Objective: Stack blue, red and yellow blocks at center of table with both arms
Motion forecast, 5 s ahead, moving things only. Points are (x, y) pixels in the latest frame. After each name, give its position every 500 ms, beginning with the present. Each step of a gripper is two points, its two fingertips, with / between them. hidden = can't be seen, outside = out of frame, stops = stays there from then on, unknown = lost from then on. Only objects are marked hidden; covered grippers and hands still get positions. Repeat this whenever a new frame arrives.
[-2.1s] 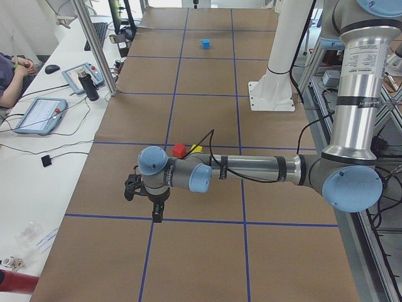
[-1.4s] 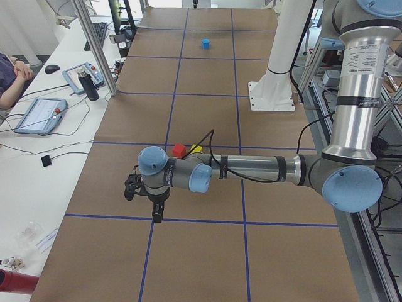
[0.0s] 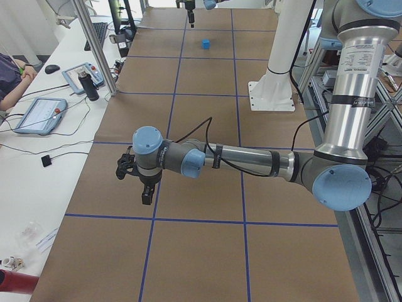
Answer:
blue block: (205, 44) (205, 44) (205, 44) (205, 44) (198, 43) (191, 42) (184, 46) (182, 67) (181, 85) (185, 91) (186, 92)
robot's left gripper: (149, 202)/(155, 181) (148, 200)/(154, 179) (148, 200)/(154, 179) (148, 200)/(154, 179) (147, 199)/(153, 179) (147, 199)/(153, 178) (145, 202)/(152, 181) (144, 206)/(150, 185) (142, 209)/(149, 188) stops
robot's right gripper: (192, 29)/(190, 25) (199, 40)/(197, 35) (205, 44)/(202, 39) (208, 47)/(204, 42) (206, 46)/(204, 43) (198, 42)/(196, 39) (181, 51)/(180, 47) (179, 76)/(178, 72) (184, 91)/(184, 86) (186, 94)/(186, 89) (186, 94)/(187, 86)

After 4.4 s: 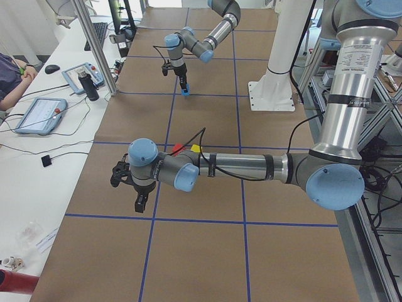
red block: (179, 151) hidden hidden hidden (179, 151) (179, 151) (179, 151) (179, 151) (179, 151) (179, 147) (177, 123)
robot's left gripper: (142, 209)/(149, 188) (142, 209)/(149, 188) (140, 202)/(147, 182) (153, 165)/(159, 149) (169, 150)/(176, 137) (174, 150)/(182, 138) (175, 155)/(182, 143) (174, 155)/(181, 144) (175, 155)/(179, 148) (174, 150)/(178, 143) (173, 120)/(176, 113)
robot's right gripper: (186, 94)/(186, 89) (186, 94)/(187, 87) (182, 86)/(183, 78) (172, 63)/(173, 56) (170, 50)/(170, 43) (171, 48)/(171, 42) (171, 49)/(171, 42) (171, 48)/(171, 42) (171, 48)/(171, 42) (171, 48)/(171, 42) (170, 43)/(170, 37)

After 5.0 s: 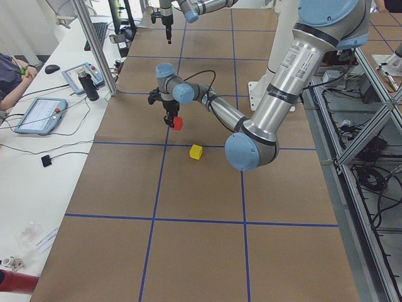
red block: (177, 123) (179, 109) (182, 94) (185, 83) (185, 84) stops
robot's left gripper: (173, 121)/(176, 114) (180, 91)/(181, 84) (181, 85)/(182, 80) (182, 88)/(183, 83) (183, 89)/(184, 83) (183, 91)/(185, 82) (181, 88)/(183, 78) (182, 89)/(184, 78) (182, 120)/(186, 108) (184, 144)/(189, 131) (184, 152)/(188, 139)
robot's right gripper: (170, 44)/(170, 37) (172, 27)/(172, 21) (176, 16)/(176, 11) stops

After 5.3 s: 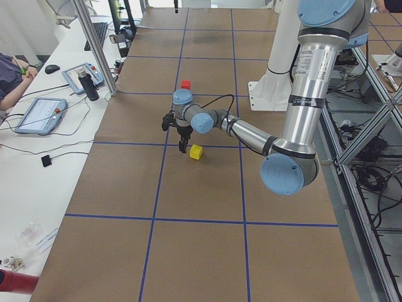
yellow block: (196, 152) (196, 152) (196, 152) (196, 152) (195, 132) (193, 111) (191, 91) (188, 74) (186, 73) (185, 75) (184, 76)
robot's left gripper: (185, 154)/(189, 141) (189, 155)/(193, 142) (193, 158)/(197, 145) (195, 157)/(198, 148) (196, 151)/(198, 144) (194, 123)/(196, 116) (191, 91)/(192, 85) (189, 75)/(189, 69) (186, 77)/(187, 72) (185, 80)/(186, 75) (185, 81)/(185, 76)

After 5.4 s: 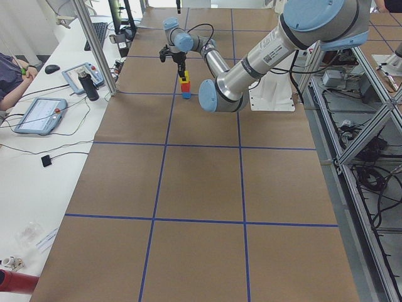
robot's left gripper: (184, 82)/(185, 77) (184, 83)/(185, 78) (185, 83)/(185, 78) (185, 83)/(186, 78) (185, 83)/(185, 74) (189, 80)/(190, 69) (188, 114)/(193, 101) (147, 190)/(158, 173) (149, 217)/(159, 197) stops
robot's right gripper: (179, 15)/(179, 10) (179, 15)/(179, 10) (179, 15)/(179, 10) (179, 15)/(179, 10) (179, 15)/(178, 10) (178, 13)/(178, 8) (180, 10)/(180, 5) (184, 9)/(185, 4) (189, 9)/(190, 5) (191, 7)/(193, 3) (193, 5)/(194, 0)

